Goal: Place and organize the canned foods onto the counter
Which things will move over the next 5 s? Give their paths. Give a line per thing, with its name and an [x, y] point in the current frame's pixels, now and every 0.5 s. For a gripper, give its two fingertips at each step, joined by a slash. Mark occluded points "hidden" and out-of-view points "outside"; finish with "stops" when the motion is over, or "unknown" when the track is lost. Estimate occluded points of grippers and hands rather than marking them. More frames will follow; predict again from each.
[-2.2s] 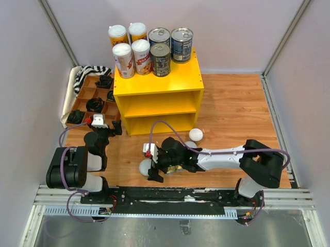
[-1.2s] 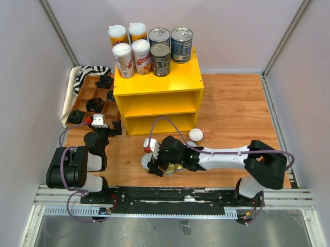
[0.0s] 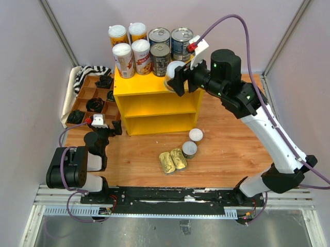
yellow can with white lid: [175, 76] [182, 70] [185, 67] [183, 65] [180, 63] [180, 62] stops
robot's right gripper: [169, 81]/[183, 71] [176, 71]/[190, 64] [177, 75]/[195, 65] [185, 73]/[190, 70] [184, 70]/[189, 67] [184, 68]/[190, 66] [181, 67]/[187, 64] [192, 90]/[211, 81] [199, 126]/[217, 122] [192, 148]/[210, 146] [185, 145]/[203, 144]

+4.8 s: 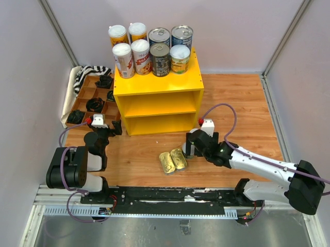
green can with plastic lid: [189, 150] [189, 150] hidden [200, 149] [203, 152] [204, 152] [198, 132] [192, 105] [193, 91] [193, 77] [193, 70]
robot's right gripper: [188, 147]/[206, 146] [182, 146]/[200, 145] [189, 148]/[204, 147] [193, 146]/[211, 144] [196, 151]/[214, 148] [195, 150]/[207, 147] [189, 132]/[202, 127] [180, 106]/[194, 98] [185, 86]/[200, 79] [185, 79]/[199, 73] [183, 75]/[197, 69]

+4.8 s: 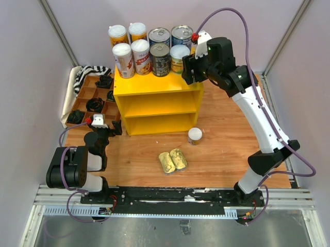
small can with white lid: [195, 136] [195, 136] [195, 136] [195, 136] [195, 136] [192, 136] [190, 129] [173, 108] [163, 88] [167, 76] [169, 75]
robot's right gripper: [183, 75]/[197, 69] [181, 78]/[200, 69] [203, 109]/[222, 100] [195, 143]/[211, 135] [188, 140]/[202, 133] [187, 138]/[197, 134] [186, 133]/[197, 126] [167, 118]/[177, 107] [153, 93]/[165, 81] [162, 80]/[174, 71] [156, 78]/[174, 65]

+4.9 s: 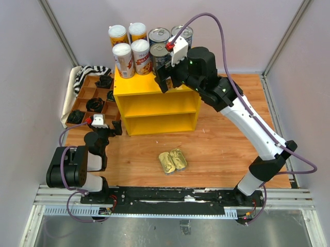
rectangular gold-topped tin: [178, 159] [178, 159] [178, 159] [178, 159] [178, 159] [178, 159] [178, 159] [178, 159] [179, 156] [177, 155] [159, 127]
robot's right gripper: [156, 78]/[174, 65] [152, 73]/[161, 65] [157, 74]/[164, 67] [160, 72]/[167, 65] [158, 77]/[172, 63] [188, 113]/[207, 95] [176, 166]/[188, 151] [175, 174]/[187, 161] [177, 163]/[190, 153] [176, 164]/[184, 157] [162, 141]/[169, 132]

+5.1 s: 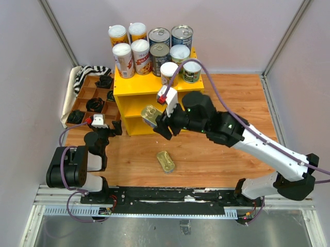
rectangular gold-topped tin: [152, 117] [137, 102] [122, 86] [120, 81] stops
robot's right gripper: [154, 128]/[161, 117] [127, 110]/[133, 97] [124, 95]/[131, 83] [122, 91]/[128, 81] [119, 89]/[130, 71] [117, 90]/[129, 69] [115, 88]/[121, 74] [115, 86]/[119, 78] [117, 81]/[120, 76] [116, 80]/[119, 75] [112, 87]/[122, 66]

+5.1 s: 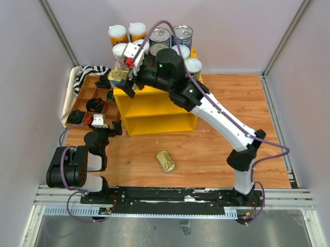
rectangular gold-topped tin: [166, 162] [166, 162] [166, 162] [166, 162] [166, 163] [169, 157] [170, 154] [170, 154] [169, 151] [163, 130] [157, 113]
robot's right gripper: [115, 85]/[126, 62] [147, 125]/[159, 103] [165, 163]/[178, 148] [158, 168]/[170, 155] [162, 167]/[168, 159] [167, 162]/[171, 146] [172, 162]/[181, 146] [170, 162]/[179, 149] [173, 161]/[178, 152] [165, 139]/[171, 129] [153, 111]/[161, 100]

